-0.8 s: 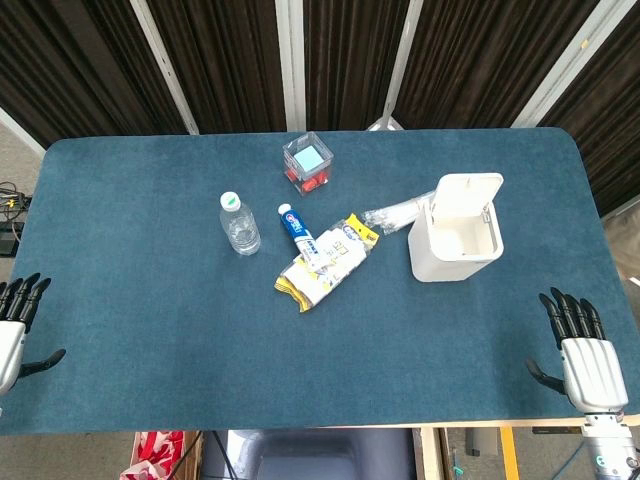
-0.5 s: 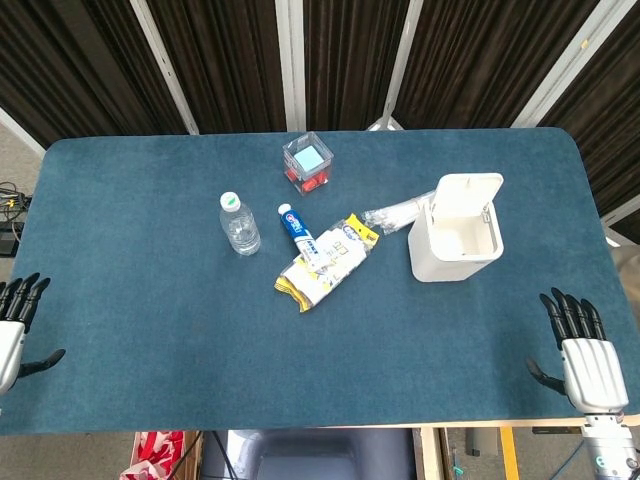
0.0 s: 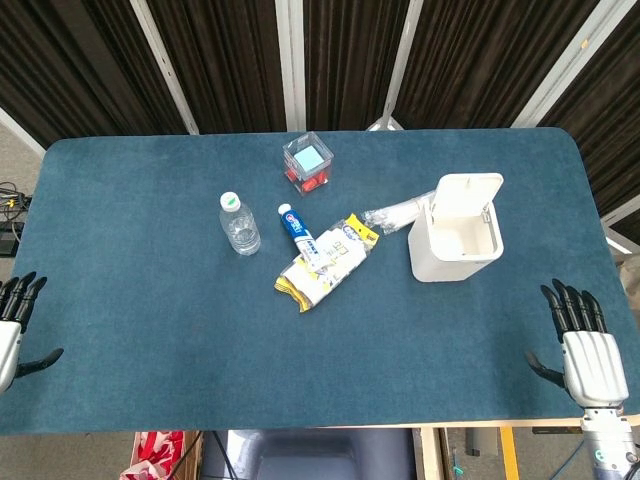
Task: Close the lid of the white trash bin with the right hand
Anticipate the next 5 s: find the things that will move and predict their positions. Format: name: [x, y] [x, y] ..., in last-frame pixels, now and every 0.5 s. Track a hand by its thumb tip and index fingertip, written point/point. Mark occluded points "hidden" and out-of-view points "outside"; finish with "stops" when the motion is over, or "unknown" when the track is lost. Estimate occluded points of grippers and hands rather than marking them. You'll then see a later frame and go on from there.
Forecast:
white trash bin lid: [466, 195] [466, 195] [466, 195] [466, 195] [466, 197] [461, 207] [461, 217] [460, 222] [460, 225] [459, 228] [458, 230]
right robot hand: [527, 353]/[542, 286] [532, 275]/[544, 216] [517, 209]/[519, 156] [487, 187]/[478, 166] [480, 193]/[471, 177] [479, 214]/[467, 202] [481, 232]/[467, 220] [479, 247]/[465, 236] [476, 253]/[463, 240] [473, 258]/[460, 246] [473, 252]/[459, 241]

